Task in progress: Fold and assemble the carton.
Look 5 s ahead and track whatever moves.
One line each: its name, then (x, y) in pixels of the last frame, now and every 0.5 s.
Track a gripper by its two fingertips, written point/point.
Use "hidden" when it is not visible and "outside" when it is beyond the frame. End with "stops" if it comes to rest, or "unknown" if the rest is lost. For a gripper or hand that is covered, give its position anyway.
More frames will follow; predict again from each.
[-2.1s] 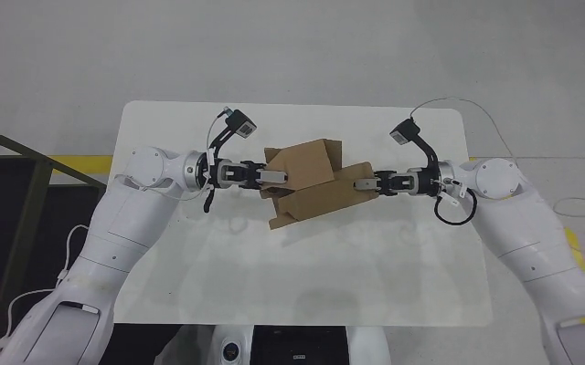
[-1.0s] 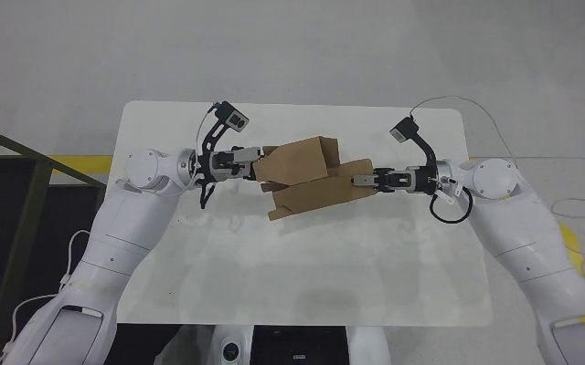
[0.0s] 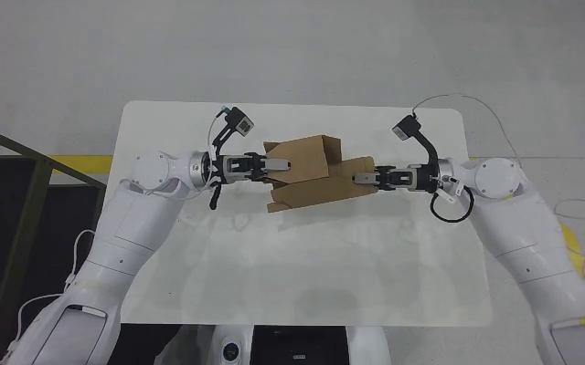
brown cardboard carton: (315, 173) (308, 185) (318, 186) (320, 191) (326, 192) (333, 192) (335, 191) (334, 191) (330, 193) (335, 189) (337, 189)
robot's left gripper: (292, 165)/(292, 165) (292, 177)/(292, 178) (303, 178)/(303, 178) (305, 183)/(305, 183) (308, 185)/(308, 185) (313, 187)/(313, 187) (314, 185)/(314, 185) (308, 177)/(294, 172) (315, 182)/(289, 169) (306, 180)/(290, 176) (303, 183)/(281, 181)
robot's right gripper: (352, 178)/(352, 178) (384, 166)/(382, 156) (348, 203)/(341, 187) (345, 193)/(340, 180) (334, 189)/(329, 182) (322, 188)/(320, 184) (320, 187)/(320, 187) (320, 187)/(320, 187) (318, 185)/(318, 185) (320, 182)/(320, 182) (321, 180)/(321, 180)

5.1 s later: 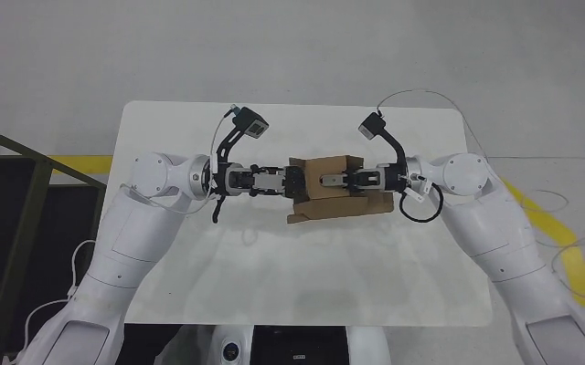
brown cardboard carton: (337, 189) (333, 193) (334, 192) (336, 189) (331, 194) (323, 202) (318, 207) (322, 198) (331, 182) (341, 166) (339, 157)
robot's left gripper: (305, 183)/(282, 182) (319, 177)/(305, 177) (317, 174)/(310, 179) (301, 163)/(285, 163) (290, 162)/(275, 155) (295, 161)/(280, 154) (302, 168)/(287, 162) (296, 161)/(282, 155) (298, 165)/(284, 162) (304, 174)/(292, 172) (312, 184)/(300, 183)
robot's right gripper: (319, 181)/(319, 181) (311, 187)/(311, 187) (311, 187)/(311, 187) (321, 180)/(321, 180) (317, 188)/(317, 188) (306, 199)/(306, 199) (299, 202)/(299, 202) (308, 188)/(308, 188) (317, 173)/(316, 173) (324, 154)/(324, 154) (326, 143)/(326, 143)

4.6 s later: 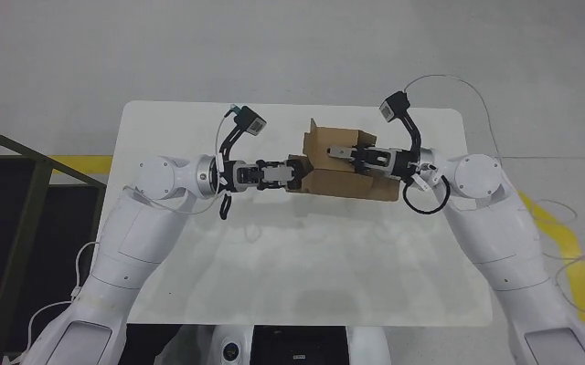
brown cardboard carton: (344, 163) (338, 155) (332, 150) (330, 151) (337, 161) (348, 172) (349, 175) (346, 174) (342, 174) (340, 172) (344, 164)
robot's left gripper: (305, 175)/(292, 173) (313, 184)/(302, 183) (315, 183)/(305, 180) (314, 181)/(303, 177) (304, 178)/(291, 175) (270, 153)/(257, 149) (280, 159)/(280, 153) (290, 165)/(299, 165) (298, 169)/(306, 169) (300, 169)/(306, 167) (295, 164)/(299, 161)
robot's right gripper: (327, 151)/(327, 151) (323, 143)/(323, 143) (312, 149)/(312, 149) (309, 155)/(309, 155) (319, 155)/(319, 155) (337, 175)/(337, 175) (335, 179)/(335, 179) (331, 174)/(331, 174) (322, 175)/(322, 175) (318, 177)/(318, 177) (324, 164)/(324, 164)

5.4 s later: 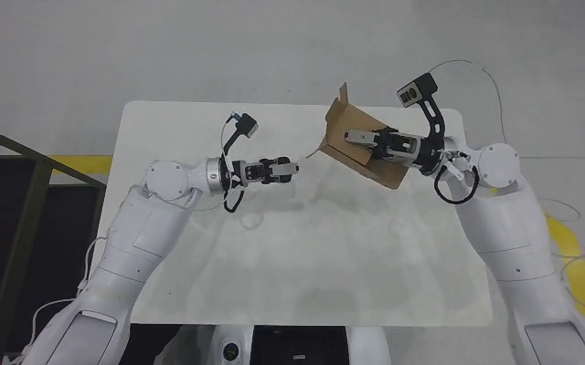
brown cardboard carton: (361, 141) (352, 146) (343, 155) (334, 164) (330, 168) (333, 177) (336, 189) (335, 188) (332, 184) (329, 183) (325, 187)
robot's left gripper: (292, 169)/(297, 168) (299, 170)/(305, 170) (293, 162)/(297, 161) (296, 165)/(301, 164) (299, 167)/(304, 168) (300, 169)/(306, 170) (281, 155)/(285, 151) (282, 156)/(286, 152) (285, 163)/(288, 158) (291, 173)/(295, 172) (294, 174)/(299, 173)
robot's right gripper: (344, 135)/(344, 135) (329, 139)/(329, 139) (323, 153)/(323, 153) (312, 165)/(312, 165) (309, 169)/(309, 169) (310, 168)/(310, 168) (319, 188)/(319, 188) (306, 215)/(306, 215) (307, 193)/(307, 193) (306, 188)/(306, 188) (301, 193)/(301, 193)

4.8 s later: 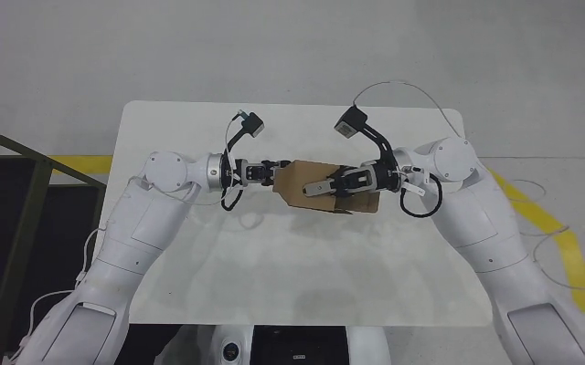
brown cardboard carton: (325, 186) (324, 187) (338, 181) (334, 182) (332, 182) (331, 184) (332, 186) (333, 190) (333, 194) (331, 196) (323, 195)
robot's left gripper: (294, 174)/(298, 173) (295, 174)/(299, 174) (280, 159)/(281, 157) (284, 163)/(289, 170) (273, 158)/(283, 162) (274, 165)/(285, 170) (282, 171)/(293, 178) (288, 174)/(297, 183) (276, 165)/(286, 173) (264, 144)/(274, 170) (257, 142)/(272, 177)
robot's right gripper: (303, 192)/(303, 192) (301, 193)/(301, 193) (316, 181)/(316, 181) (310, 182)/(310, 182) (309, 184)/(310, 184) (307, 186)/(307, 186) (304, 187)/(304, 187) (297, 195)/(296, 195) (304, 193)/(304, 193) (301, 195)/(301, 195) (292, 196)/(292, 196)

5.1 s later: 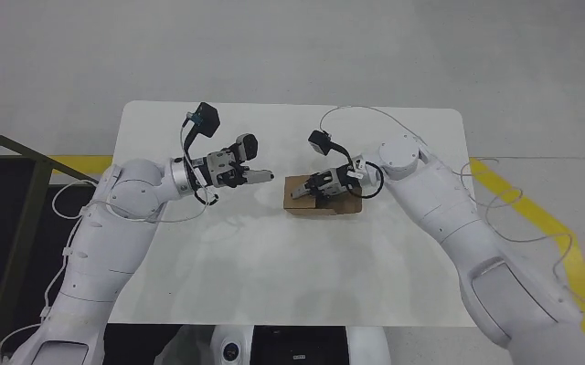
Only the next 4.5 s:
robot's left gripper: (257, 143)/(272, 177) (257, 144)/(274, 179) (255, 144)/(277, 183) (257, 144)/(282, 190) (270, 154)/(292, 213) (286, 175)/(296, 233) (289, 166)/(305, 220) (277, 154)/(293, 207) (286, 160)/(293, 215) (294, 159)/(298, 214)
robot's right gripper: (291, 195)/(292, 196) (295, 187)/(304, 196) (301, 185)/(315, 196) (314, 183)/(329, 192) (330, 185)/(343, 193) (334, 196)/(346, 202) (336, 205)/(349, 211) (326, 209)/(340, 217) (325, 201)/(340, 212) (316, 215)/(332, 226)

